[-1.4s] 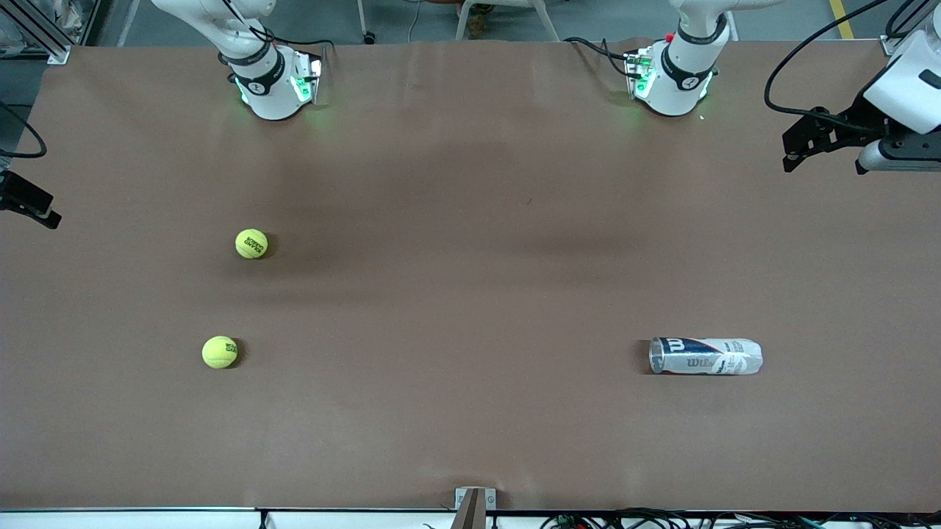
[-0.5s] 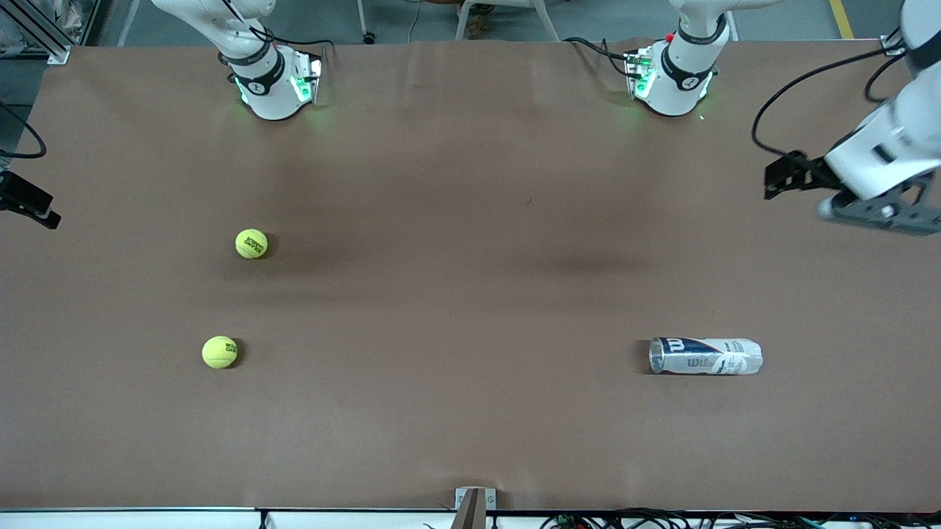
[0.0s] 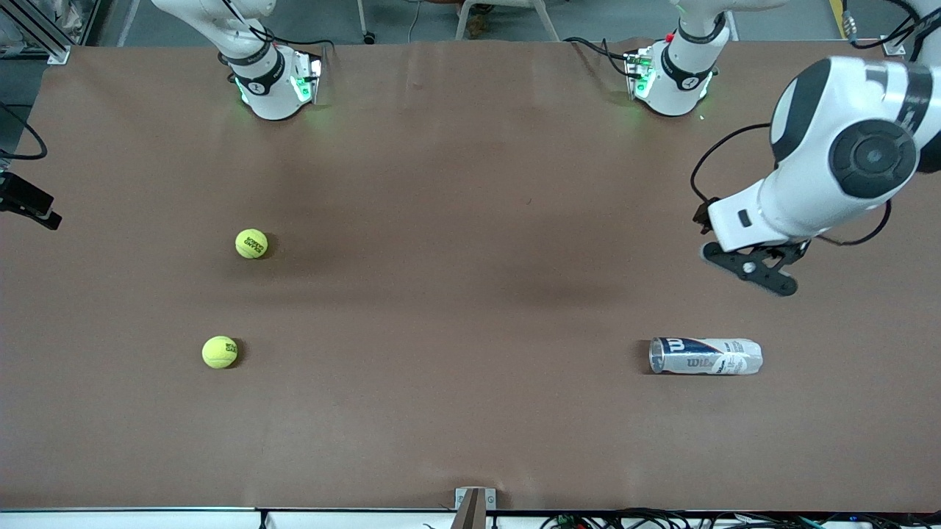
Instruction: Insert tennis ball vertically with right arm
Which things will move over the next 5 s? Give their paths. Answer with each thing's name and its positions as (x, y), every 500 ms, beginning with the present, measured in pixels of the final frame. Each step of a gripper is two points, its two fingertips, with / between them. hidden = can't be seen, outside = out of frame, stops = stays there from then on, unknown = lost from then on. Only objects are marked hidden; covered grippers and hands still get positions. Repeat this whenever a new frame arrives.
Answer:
robot's left gripper: (705, 231)/(755, 256) (691, 262)/(725, 298) (675, 279)/(690, 321) (679, 299)/(682, 342) (694, 311)/(698, 355) (694, 312)/(705, 354) (689, 317)/(697, 359) (688, 324)/(695, 365) (691, 329)/(698, 370) stops
robot's right gripper: outside/(57, 225) outside/(53, 228) outside/(53, 232) (8, 237)/(68, 241) (38, 246)/(97, 248) (125, 249)/(178, 246) (158, 247)/(206, 244) (198, 246)/(240, 244) (215, 244)/(254, 241) stops

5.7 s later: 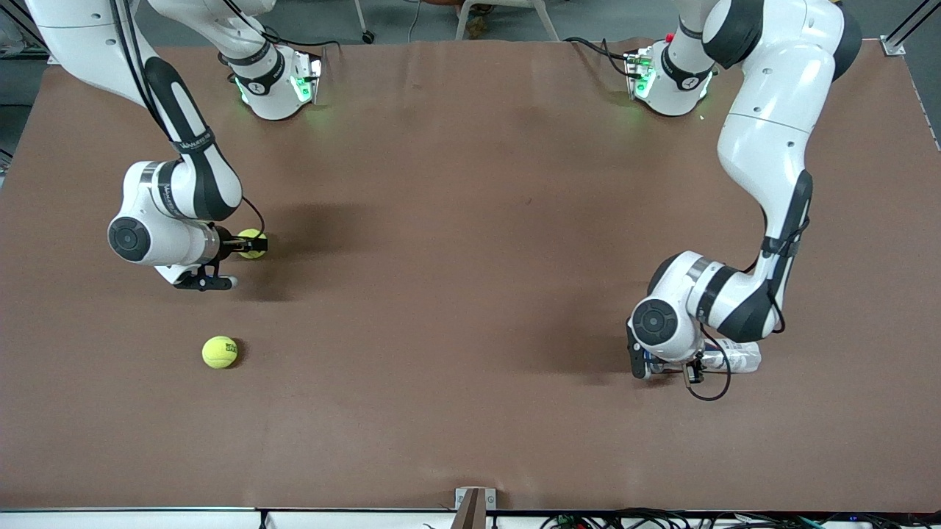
yellow tennis ball: (251, 244) (251, 244) (251, 244) (250, 244) (249, 242) (245, 244) (241, 245) (254, 266) (297, 287) (383, 298) (444, 293)
clear tennis ball can: (701, 357) (624, 331) (561, 313) (523, 301) (492, 287) (487, 289) (482, 292) (481, 292) (482, 290) stops
robot's left gripper: (690, 341)/(695, 367) (630, 318)/(631, 347) (568, 294)/(566, 324) (528, 286)/(523, 317) (491, 271)/(482, 300) (487, 278)/(479, 309) stops
robot's right gripper: (226, 244)/(262, 244) (227, 245)/(262, 247) (228, 244)/(263, 245) (230, 243)/(262, 244) (235, 242)/(259, 242) (235, 242)/(259, 242) (233, 243)/(258, 243) (208, 269)/(237, 268) (276, 294)/(305, 288) (368, 302)/(397, 294) (431, 292)/(459, 288)

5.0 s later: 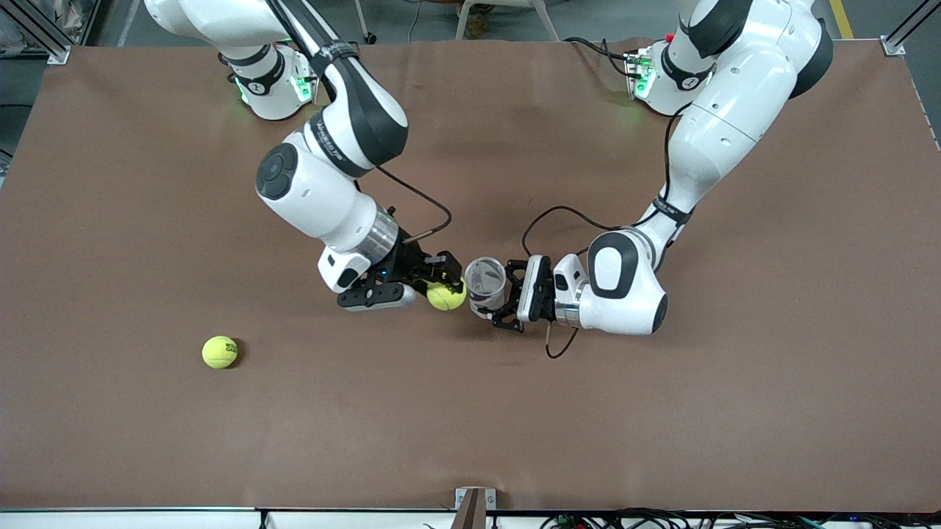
yellow tennis ball: (445, 292) (474, 275) (479, 280) (482, 286) stops
robot's right gripper: (432, 292)/(460, 288) (459, 275)/(488, 272) (462, 273)/(490, 270) (451, 273)/(493, 268) (450, 272)/(492, 270) (322, 312)/(360, 326) (214, 341)/(253, 351) (170, 344)/(214, 344) (183, 346)/(224, 347) stops

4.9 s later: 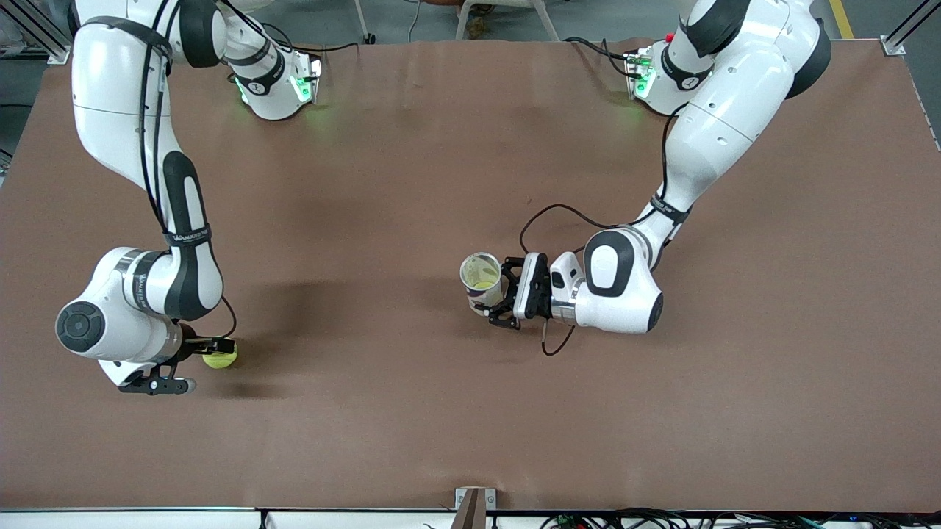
yellow tennis ball: (219, 351) (219, 351) (219, 351) (218, 352) (216, 353) (223, 356) (256, 345) (356, 295) (428, 274) (473, 265) (476, 266)
robot's right gripper: (187, 347)/(227, 349) (190, 350)/(230, 351) (192, 351)/(230, 352) (197, 352)/(229, 353) (201, 353)/(226, 354) (208, 355)/(233, 355) (233, 348)/(260, 349) (347, 286)/(370, 296) (418, 270)/(436, 287) (460, 257)/(478, 274) (460, 258)/(478, 275)

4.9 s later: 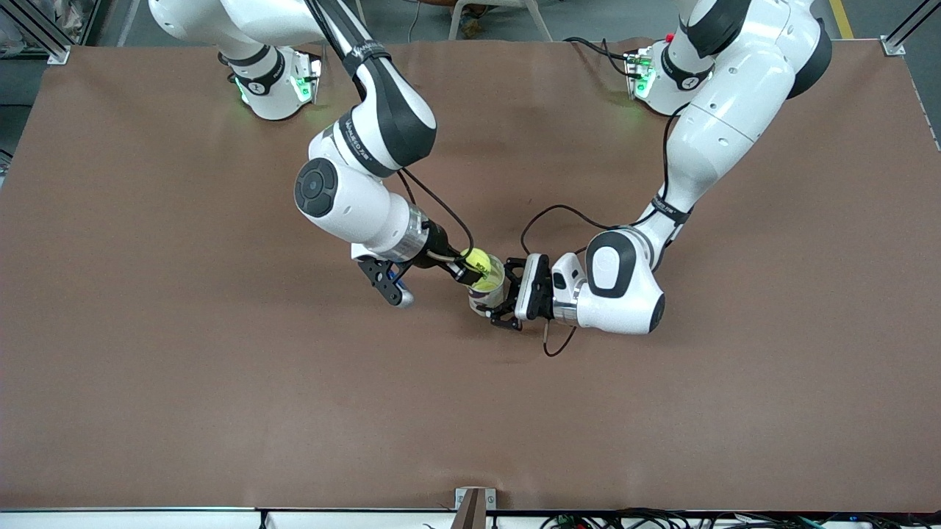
yellow tennis ball: (475, 266) (478, 265) (482, 267) (486, 272) (486, 278) stops
robot's left gripper: (485, 271)/(476, 305) (485, 272)/(476, 305) (486, 272)/(477, 306) (486, 272)/(477, 305) (486, 272)/(477, 305) (486, 271)/(477, 305) (486, 271)/(477, 305) (490, 268)/(480, 307) (529, 273)/(521, 313) (597, 298)/(598, 341) (634, 313)/(655, 355)
robot's right gripper: (460, 259)/(478, 275) (462, 256)/(480, 274) (468, 259)/(486, 276) (468, 259)/(489, 281) (460, 258)/(488, 287) (353, 258)/(390, 283) (188, 259)/(230, 273) (152, 257)/(196, 271) (113, 256)/(159, 271) (49, 247)/(100, 261) outside/(46, 240)

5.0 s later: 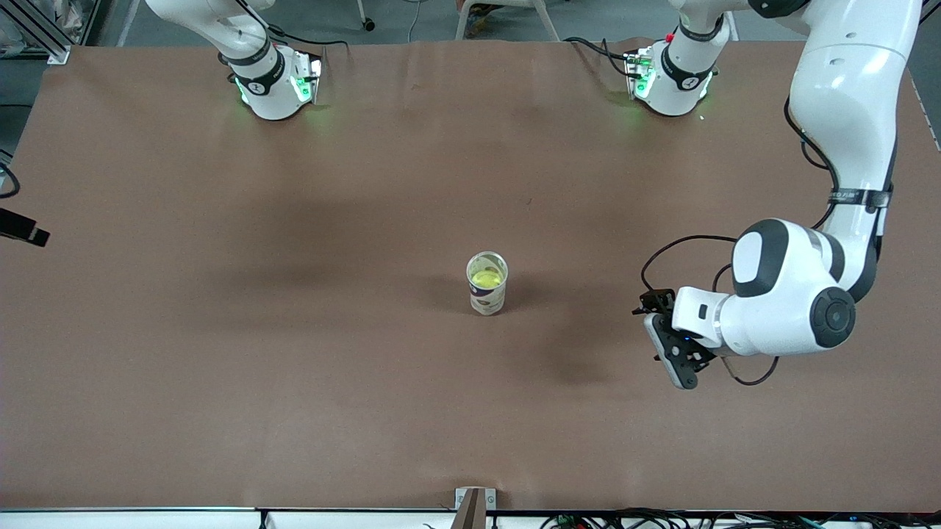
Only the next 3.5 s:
robot's left gripper: (635, 313)/(656, 355) (659, 321)/(699, 353) (680, 319)/(729, 339) (715, 258)/(773, 263) (777, 193)/(841, 193) (788, 168)/(854, 167) (790, 148)/(856, 147) (784, 145)/(849, 143)
robot's right gripper: outside/(45, 239) outside/(13, 227) outside/(31, 232) outside/(48, 213) (11, 204)/(70, 210) (7, 210)/(67, 215) stops

